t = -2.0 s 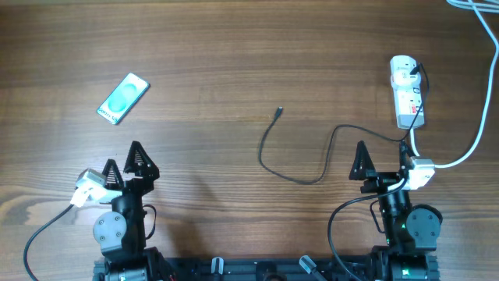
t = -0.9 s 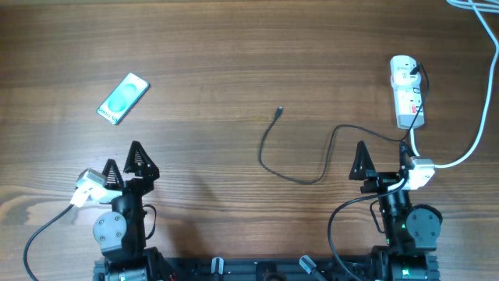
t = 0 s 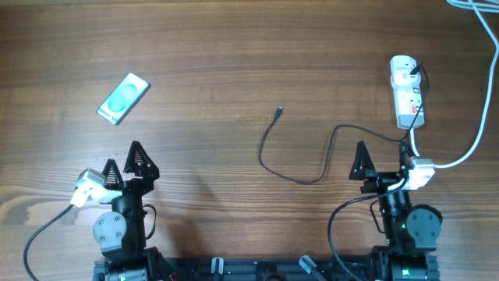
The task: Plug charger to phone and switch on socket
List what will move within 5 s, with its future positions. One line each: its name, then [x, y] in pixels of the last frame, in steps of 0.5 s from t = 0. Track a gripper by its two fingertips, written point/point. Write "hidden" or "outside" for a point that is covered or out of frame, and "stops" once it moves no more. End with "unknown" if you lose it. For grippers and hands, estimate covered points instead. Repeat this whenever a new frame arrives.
robot's left gripper: [112, 161]/[135, 143] [112, 161]/[135, 143] [112, 161]/[135, 143] [112, 161]/[135, 143] [112, 161]/[135, 143] [112, 161]/[135, 143] [112, 161]/[135, 143] [112, 161]/[135, 143] [112, 161]/[135, 143] [122, 153]/[149, 142] [109, 139]/[148, 128]

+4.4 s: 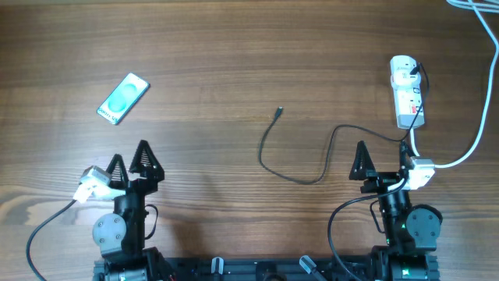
robot's left gripper: [119, 155]/[144, 142] [114, 146]/[150, 135] [96, 112]/[136, 97] [95, 107]/[137, 100] [89, 98]/[129, 100] [100, 91]/[135, 102] [104, 78]/[136, 93] [114, 89]/[144, 103] [113, 91]/[142, 105] [105, 98]/[135, 107] [106, 101]/[132, 109]

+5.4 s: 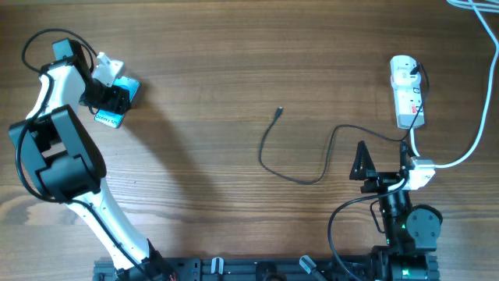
turquoise-screen smartphone: [118, 101] [118, 102] [151, 101] [184, 100] [221, 102] [251, 105] [249, 115] [248, 126] [246, 127] [245, 127] [248, 119]
robot's left gripper: [108, 102]/[130, 109] [110, 104]/[131, 109] [126, 103]/[147, 104] [184, 105]/[205, 104] [235, 103]/[257, 100] [243, 111]/[265, 105] [245, 129]/[267, 118] [242, 136]/[264, 125] [239, 140]/[261, 128] [239, 139]/[262, 127] [243, 129]/[264, 116]
robot's right gripper: [362, 142]/[400, 143] [362, 142]/[401, 143] [362, 142]/[401, 143] [362, 142]/[401, 143] [362, 142]/[401, 143] [362, 142]/[401, 143] [362, 142]/[401, 143] [362, 142]/[401, 143] [362, 142]/[401, 143] [361, 142]/[400, 143] [357, 142]/[368, 147]

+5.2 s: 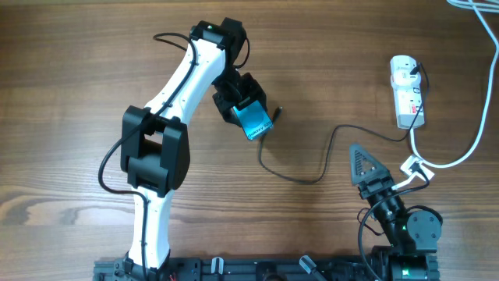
turquoise-screen smartphone: [249, 115] [252, 105] [253, 102] [252, 101] [252, 100] [252, 100] [258, 97] [274, 90] [274, 88] [270, 85] [267, 80]
robot's left gripper: [243, 124]/[264, 111] [247, 115]/[267, 101] [249, 111]/[268, 97] [247, 110]/[266, 94] [247, 109]/[265, 94] [247, 109]/[265, 94] [242, 113]/[270, 90] [214, 96]/[244, 71] [223, 109]/[253, 89] [255, 99]/[277, 79] [259, 93]/[277, 69]
robot's right gripper: [352, 145]/[357, 150] [332, 155]/[342, 155] [290, 134]/[312, 138] [256, 117]/[285, 125] [259, 108]/[277, 116] [263, 105]/[270, 109] [265, 107]/[266, 107] [285, 92]/[285, 92] [292, 89]/[292, 89] [287, 88]/[288, 88] [287, 83]/[287, 84]

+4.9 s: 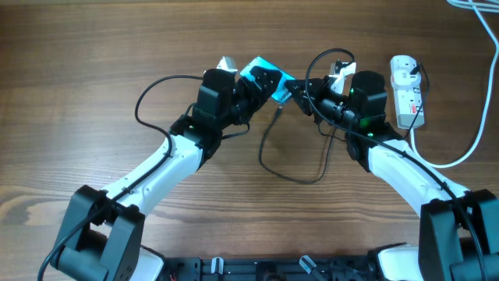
turquoise-screen smartphone: [267, 80] [266, 80] [265, 78] [260, 75] [238, 70] [218, 60] [208, 49] [202, 51] stops
robot's left gripper: [260, 95]/[279, 73] [263, 83]/[275, 56] [268, 73]/[275, 53] [268, 67]/[268, 66] [229, 65]/[229, 65] [230, 62]/[230, 62] [212, 44]/[212, 44] [210, 47]/[210, 46] stops
robot's right gripper: [287, 84]/[288, 84] [284, 84]/[285, 85] [284, 83]/[284, 84] [281, 80]/[283, 91] [284, 81]/[292, 100] [266, 102]/[298, 109] [262, 109]/[297, 112] [267, 111]/[289, 118] [258, 105]/[290, 117] [254, 109]/[285, 120] [265, 111]/[281, 118]

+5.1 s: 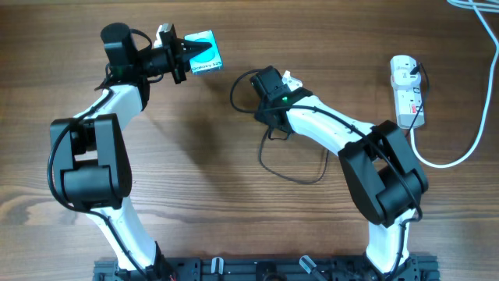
turquoise-screen smartphone: [203, 53] [203, 53] [205, 54] [217, 57] [235, 60] [246, 61] [248, 60] [245, 58] [242, 56] [245, 58] [249, 59]
black charging cable: [331, 145] [331, 144] [332, 143] [333, 145] [334, 150] [324, 149] [317, 143] [316, 138] [317, 135] stops
robot's left gripper: [211, 48]/[210, 48] [211, 48]/[210, 48] [211, 48]/[211, 48] [218, 52]/[218, 52] [247, 57]/[247, 57] [257, 58]/[257, 57] [257, 56]/[257, 56] [251, 52]/[251, 52] [252, 53]/[252, 52] [257, 54]/[257, 54] [258, 54]/[258, 54]
robot's right gripper: [267, 112]/[280, 118] [276, 115]/[281, 117] [276, 116]/[276, 116] [275, 107]/[276, 107] [276, 131]/[276, 131] [256, 132]/[257, 132] [248, 121]/[248, 121] [251, 115]/[251, 115] [251, 108]/[251, 108] stops

